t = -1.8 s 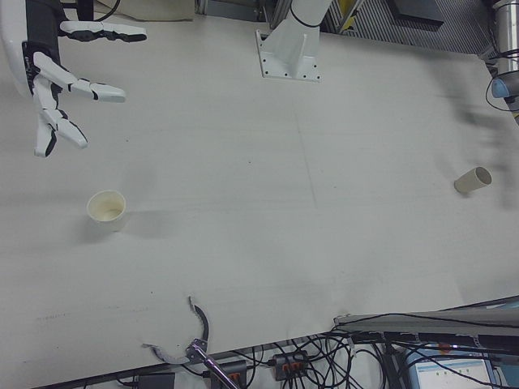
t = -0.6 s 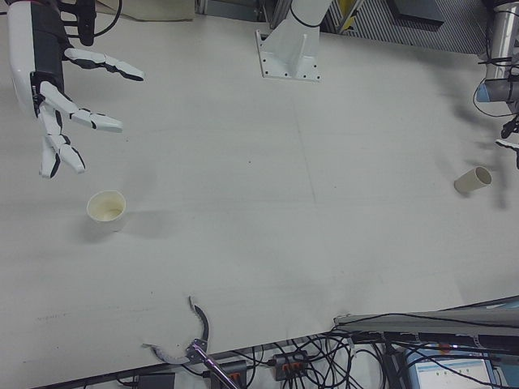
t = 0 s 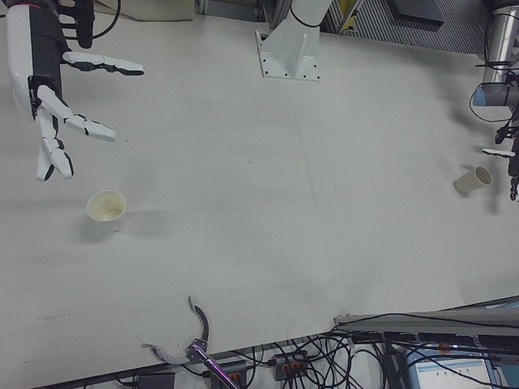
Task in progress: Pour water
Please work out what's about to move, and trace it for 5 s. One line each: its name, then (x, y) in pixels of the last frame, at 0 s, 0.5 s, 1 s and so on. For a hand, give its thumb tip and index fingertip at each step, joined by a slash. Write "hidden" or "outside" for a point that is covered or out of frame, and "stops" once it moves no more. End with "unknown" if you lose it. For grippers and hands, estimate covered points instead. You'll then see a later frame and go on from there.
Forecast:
white paper cup: (107, 211) (107, 211) (107, 211) (107, 211) (107, 211) (107, 211) (107, 211) (107, 211) (112, 207) (123, 201) (133, 194)
beige paper cup: (473, 180) (473, 180) (473, 180) (473, 180) (480, 179) (490, 178) (499, 176) (504, 175) (505, 174) (506, 172) (507, 169)
left robot hand: (144, 70)/(115, 136) (142, 67)/(113, 137) (141, 65)/(111, 139) (139, 69)/(109, 139) (125, 94)/(97, 159) (105, 128)/(81, 186) (85, 162)/(65, 213) (95, 179)/(80, 233) (116, 184)/(106, 235) (129, 185)/(124, 222) (143, 186)/(142, 209)
right robot hand: (483, 151)/(515, 197) (473, 155)/(503, 199) (465, 159)/(491, 200) (464, 164)/(476, 190) (470, 166)/(479, 186) (478, 167)/(488, 184) (487, 168)/(498, 181) (492, 168)/(503, 180) (494, 167)/(506, 179) (495, 164)/(507, 177) (496, 162)/(509, 174)

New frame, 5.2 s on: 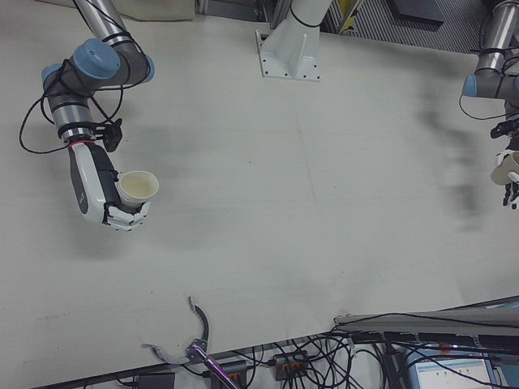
white paper cup: (137, 191) (224, 151) (310, 111) (381, 79) hidden hidden hidden hidden (118, 195) (106, 209) (93, 222)
beige paper cup: (508, 169) (465, 161) (422, 154) (384, 148) (365, 145) (364, 147) (403, 160) (442, 173) (465, 181) (469, 184) (474, 186)
left robot hand: (148, 186)/(148, 204) (230, 151)/(240, 173) (313, 116)/(332, 142) (380, 89)/(407, 116) (374, 96)/(401, 114) (346, 111)/(370, 122) (268, 143)/(277, 155) (189, 176)/(184, 188) (142, 198)/(130, 211) (132, 209)/(120, 224) (121, 220)/(110, 238)
right robot hand: (496, 161)/(509, 173) (451, 155)/(461, 169) (406, 149)/(412, 164) (366, 143)/(370, 159) (351, 136)/(356, 151) (352, 136)/(358, 150) (389, 151)/(396, 165) (427, 166)/(435, 179) (449, 176)/(457, 189) (454, 178)/(461, 192) (458, 181)/(466, 195)

